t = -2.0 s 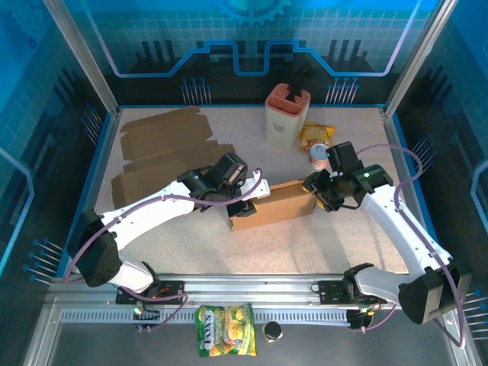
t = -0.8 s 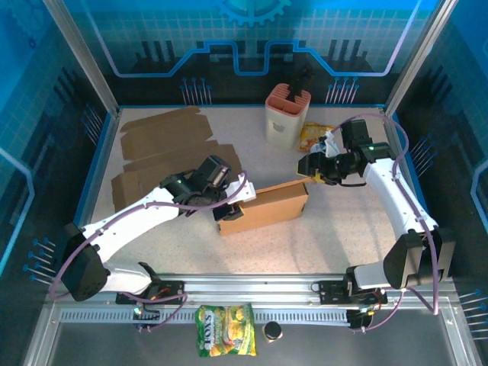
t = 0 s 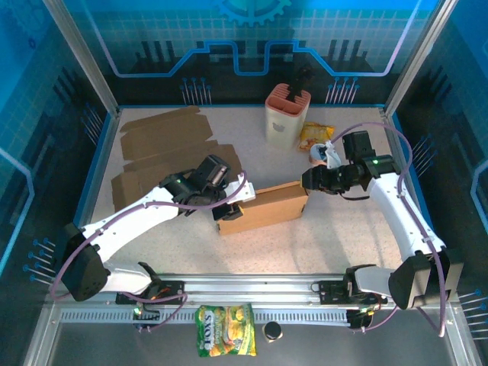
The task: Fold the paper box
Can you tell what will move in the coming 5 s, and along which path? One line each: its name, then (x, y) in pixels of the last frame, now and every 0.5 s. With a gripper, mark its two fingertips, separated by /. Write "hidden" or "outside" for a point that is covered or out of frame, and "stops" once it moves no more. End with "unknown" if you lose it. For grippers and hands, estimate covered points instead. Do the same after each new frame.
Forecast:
robot's left gripper: (238, 200)/(241, 211) (238, 200)/(241, 211) (237, 199)/(241, 210) (238, 197)/(242, 211) (236, 189)/(243, 206) (230, 188)/(241, 208) (211, 175)/(225, 187) (201, 180)/(213, 189) (205, 183)/(211, 187) stops

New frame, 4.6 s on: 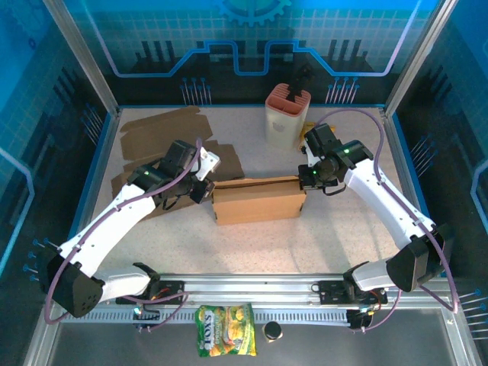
robot's left gripper: (207, 184)/(210, 187) (206, 187)/(211, 191) (208, 191)/(210, 192) (210, 193)/(210, 193) stops
robot's right gripper: (305, 184)/(306, 184) (305, 184)/(306, 184) (305, 184)/(306, 184) (303, 185)/(304, 185) (303, 185)/(304, 185) (302, 185)/(303, 185) (302, 185)/(303, 184) (302, 186)/(303, 186) (303, 187)/(304, 187) (298, 191)/(315, 197) (298, 174)/(307, 199)

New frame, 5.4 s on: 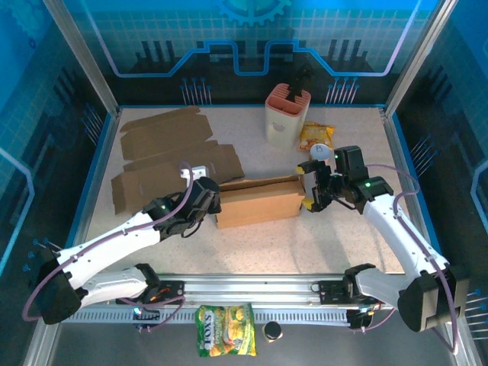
robot's left gripper: (212, 195)/(213, 195) (212, 196)/(213, 196) (210, 204)/(222, 201) (211, 208)/(226, 201) (206, 209)/(223, 202) (202, 204)/(210, 191) (206, 210)/(211, 200) (206, 212)/(212, 204) (206, 209)/(214, 199) (212, 210)/(217, 205) (218, 208)/(218, 208)
robot's right gripper: (298, 172)/(303, 199) (297, 179)/(302, 198) (298, 181)/(302, 198) (298, 180)/(302, 197) (298, 181)/(302, 197) (298, 182)/(302, 198) (298, 184)/(303, 199) stops

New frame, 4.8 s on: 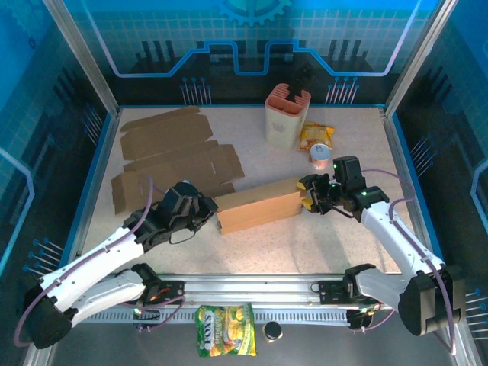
folded cardboard box: (258, 205) (266, 202) (285, 201) (298, 201) (303, 201) (303, 201) (316, 194) (333, 189) stops
unfolded cardboard box blank: (174, 165) (174, 165) (174, 165) (174, 165) (174, 165) (174, 165) (174, 165) (174, 165) (174, 165) (174, 165) (194, 168)
robot's left gripper: (216, 209)/(217, 208) (225, 209)/(225, 209) (246, 209)/(246, 209) (253, 211)/(253, 211) (250, 221)/(255, 221) (252, 200)/(262, 195) (274, 197)/(280, 194) (294, 190)/(302, 186) (252, 178)/(262, 173) (169, 185)/(176, 180) (211, 200)/(217, 196)
robot's right gripper: (299, 187)/(303, 201) (305, 184)/(308, 194) (325, 185)/(329, 194) (337, 201)/(341, 210) (327, 225)/(335, 239) (306, 209)/(312, 227) (318, 202)/(320, 214) (336, 194)/(339, 208) (325, 180)/(333, 196) (275, 188)/(287, 199) (269, 188)/(282, 199)

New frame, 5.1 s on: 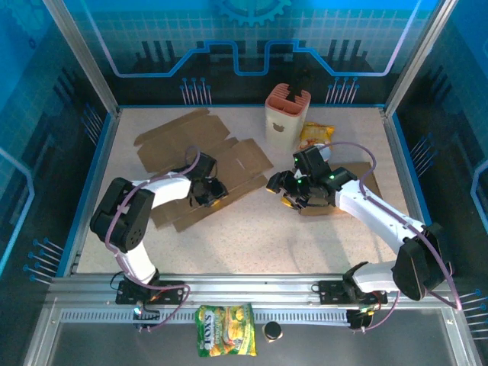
unfolded cardboard box blank: (199, 169) (209, 172) (211, 173) (211, 173) (211, 173) (211, 170) (211, 166) (211, 166) (211, 166) (209, 163) (209, 149)
robot's left gripper: (219, 201)/(225, 197) (224, 202)/(232, 196) (186, 234)/(190, 224) (180, 235)/(182, 224) (183, 229)/(184, 220) (183, 218)/(183, 218) (182, 208)/(182, 208) (183, 207)/(183, 207) (183, 207)/(183, 207) (183, 207)/(183, 207) (177, 201)/(179, 187)
robot's right gripper: (269, 189)/(282, 200) (269, 192)/(281, 202) (267, 191)/(278, 201) (267, 193)/(279, 203) (267, 194)/(279, 204) (267, 195)/(278, 206) (255, 196)/(264, 210) (238, 192)/(245, 204) (237, 190)/(239, 195) (235, 187)/(235, 187) (226, 163)/(227, 163)

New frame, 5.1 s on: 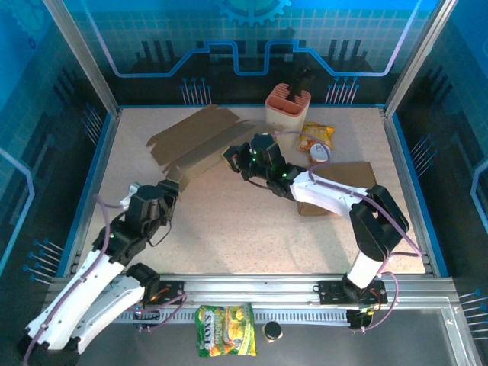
unfolded cardboard box blank: (209, 146) (220, 122) (213, 114) (227, 170) (228, 175) (225, 178) (218, 181) (218, 188) (219, 195) (223, 192) (226, 186)
robot's left gripper: (171, 199)/(175, 185) (142, 185)/(149, 172) (130, 179)/(139, 167) (128, 176)/(139, 166) (146, 211)/(150, 202) (167, 193)/(168, 181) (173, 191)/(173, 179) (174, 192)/(175, 180) (173, 208)/(176, 195) (173, 206)/(177, 194) (158, 222)/(165, 207)
robot's right gripper: (224, 155)/(224, 155) (220, 117)/(220, 118) (213, 92)/(213, 93) (212, 133)/(212, 133) (220, 134)/(220, 134) (225, 130)/(225, 131) (224, 128)/(224, 129) (221, 132)/(221, 133) (219, 142)/(219, 143) stops

